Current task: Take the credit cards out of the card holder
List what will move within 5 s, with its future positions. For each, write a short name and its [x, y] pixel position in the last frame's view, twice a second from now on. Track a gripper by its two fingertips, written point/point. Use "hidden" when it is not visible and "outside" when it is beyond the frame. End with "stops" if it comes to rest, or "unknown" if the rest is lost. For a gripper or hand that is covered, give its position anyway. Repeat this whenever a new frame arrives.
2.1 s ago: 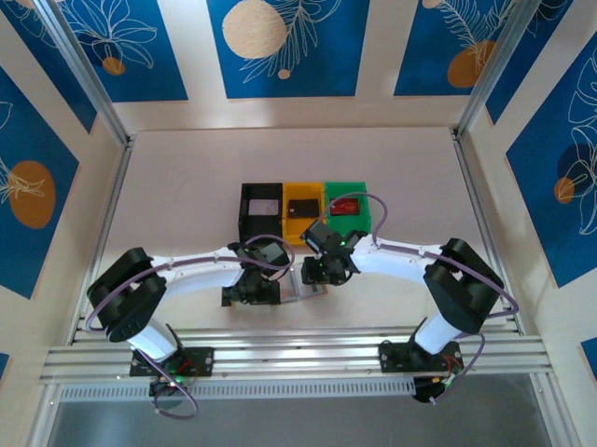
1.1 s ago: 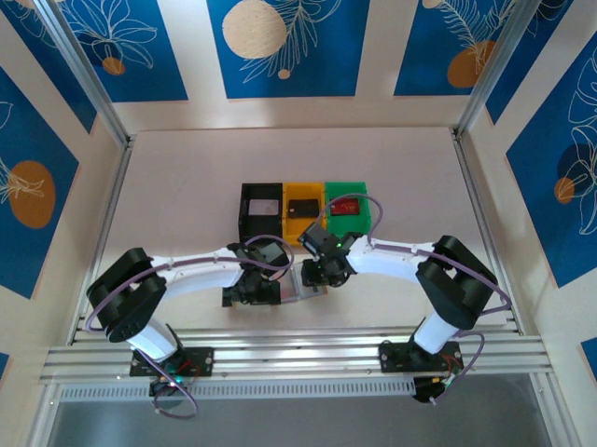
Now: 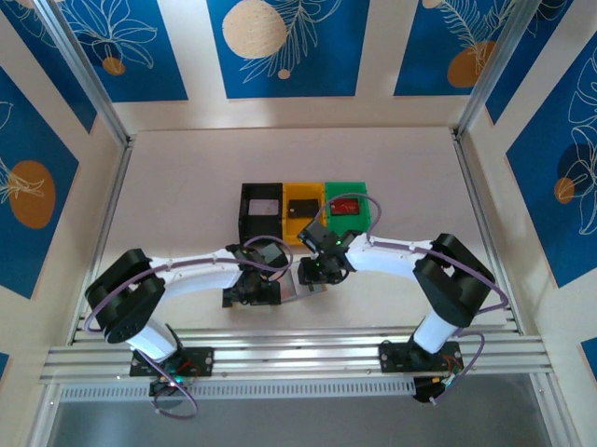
robot's right gripper: [307, 276]/[317, 276] [307, 277]/[317, 276] [310, 277]/[321, 275] [312, 277]/[323, 275] [311, 277]/[321, 276] [307, 278]/[318, 276] [307, 277]/[318, 275] [305, 278]/[316, 276] [304, 277]/[314, 277] [302, 275]/[312, 276] [287, 278]/[296, 279]

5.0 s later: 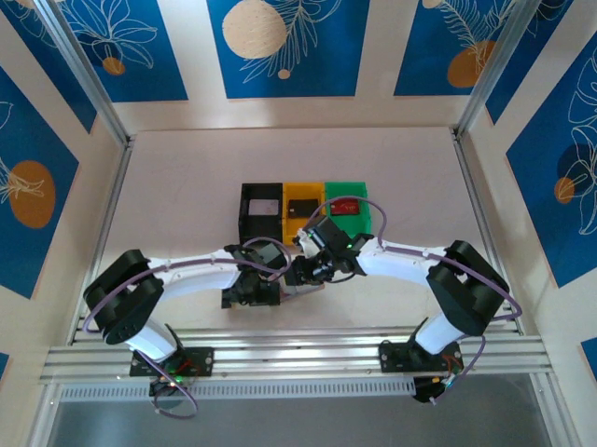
robot's left gripper: [239, 302]/[272, 300] [229, 299]/[263, 298] [227, 301]/[260, 298] [234, 297]/[268, 292] [237, 300]/[270, 296] stops
robot's right gripper: [287, 278]/[296, 279] [287, 279]/[294, 279] [291, 276]/[299, 277] [290, 276]/[298, 277] [289, 275]/[297, 276] [290, 278]/[296, 279] [292, 279]/[295, 279] [296, 278]/[297, 278] [299, 276]/[300, 276] [302, 275]/[302, 275] [304, 277]/[306, 277]

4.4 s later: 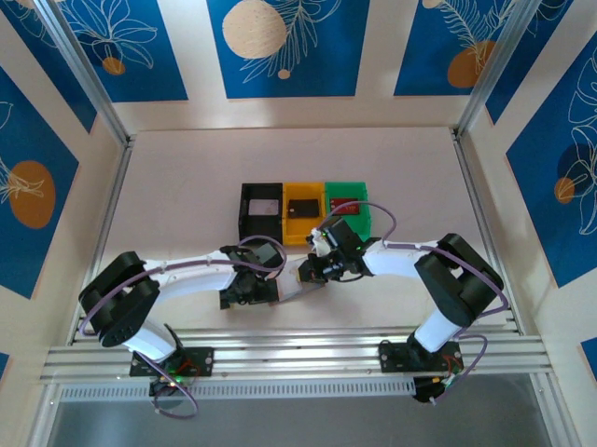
tan card holder: [293, 280] [293, 281] [294, 281] [295, 281] [302, 278] stops
pale pink floral card: [290, 279] [292, 279] [294, 279] [301, 277] [306, 273] [312, 271] [319, 264] [316, 270] [308, 272] [303, 276] [301, 276]
robot's left gripper: [237, 301]/[270, 296] [237, 301]/[270, 296] [237, 301]/[270, 296] [236, 300]/[269, 295] [230, 296]/[263, 291] [228, 295]/[262, 289] [233, 293]/[265, 286] [258, 287]/[283, 279] [280, 278]/[296, 271] [291, 273]/[297, 270] [293, 270]/[294, 269]
robot's right gripper: [301, 275]/[302, 275] [303, 276]/[305, 276] [306, 276]/[306, 276] [313, 271]/[313, 271] [317, 268]/[318, 268] [324, 267]/[324, 267] [331, 262]/[332, 262] [330, 269]/[330, 269] [317, 270]/[317, 270] [313, 272]/[313, 272] [312, 272]/[312, 272]

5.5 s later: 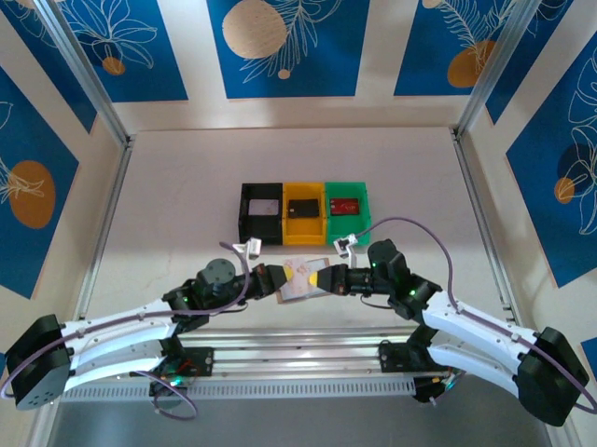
pale pink floral card: [299, 277] [281, 298] [274, 317] [277, 321] [279, 319] [282, 307] [297, 270] [301, 259] stops
robot's left gripper: [292, 270]/[292, 270] [273, 285]/[274, 285] [273, 308]/[273, 308] [277, 311]/[277, 311] [280, 310]/[280, 310] [276, 299]/[284, 302] [263, 283]/[277, 288] [279, 268]/[288, 266] [281, 261]/[289, 258] [285, 258]/[289, 257] [284, 257]/[289, 254]
robot's right gripper: [312, 274]/[312, 274] [316, 272]/[324, 272] [300, 291]/[305, 289] [289, 303]/[291, 299] [288, 303]/[289, 301] [293, 295]/[293, 295] [317, 259]/[317, 259] [319, 250]/[319, 250] stops

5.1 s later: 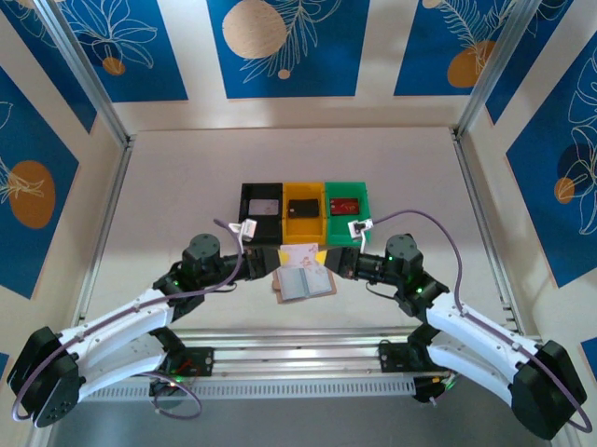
pale pink floral card: [299, 256] [291, 252] [279, 242] [262, 223] [261, 211] [262, 207] [262, 204] [261, 203] [259, 204] [255, 207] [255, 208]
robot's left gripper: [285, 256]/[288, 254] [286, 256]/[286, 256] [259, 235]/[259, 235] [250, 220]/[250, 220] [255, 209]/[255, 209] [259, 204]/[259, 204] [261, 201]/[262, 201] [260, 200]/[263, 199] [254, 200]/[260, 197] [244, 179]/[255, 173] [238, 225]/[257, 220]
robot's right gripper: [319, 251]/[319, 251] [317, 253]/[317, 253] [329, 246]/[339, 249] [354, 247]/[373, 249] [374, 249]/[398, 250] [375, 251]/[399, 251] [373, 252]/[397, 251] stops

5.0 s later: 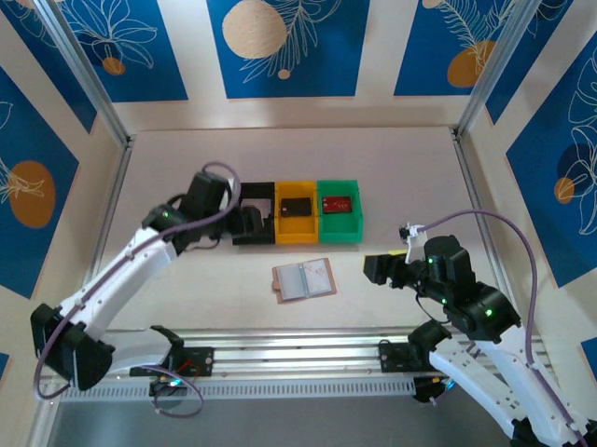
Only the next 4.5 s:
robot's left gripper: [238, 223]/[257, 219] [262, 275]/[282, 272] [271, 279]/[291, 274] [291, 280]/[309, 274] [300, 276]/[315, 270] [302, 275]/[315, 270] [304, 274]/[315, 269] [303, 264]/[315, 258] [300, 272]/[312, 267] [301, 272]/[312, 267]
robot's right gripper: [370, 253]/[393, 252] [350, 270]/[374, 265] [344, 275]/[361, 276] [341, 266]/[350, 268] [335, 267]/[340, 268] [331, 263]/[335, 264] [329, 265]/[333, 266] [329, 268]/[332, 269] stops

